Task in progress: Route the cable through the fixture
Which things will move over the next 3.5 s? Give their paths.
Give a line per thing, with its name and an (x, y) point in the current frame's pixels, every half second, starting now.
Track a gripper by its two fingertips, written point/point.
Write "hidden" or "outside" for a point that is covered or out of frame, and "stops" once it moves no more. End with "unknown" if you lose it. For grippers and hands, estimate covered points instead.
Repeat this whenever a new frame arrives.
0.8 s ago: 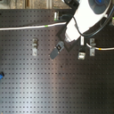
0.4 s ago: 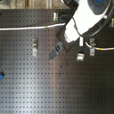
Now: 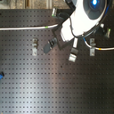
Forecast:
white cable with colored marks: (62, 25) (62, 23) (61, 22) (60, 23) (59, 25) (59, 25) (59, 25) (61, 27)
robot's right gripper: (76, 30)/(77, 29) (71, 29)/(72, 28) (66, 26)/(67, 25) (65, 30)/(66, 30) (60, 30)/(61, 30) (61, 26)/(61, 26) (61, 25)/(62, 25) (63, 30)/(64, 29)

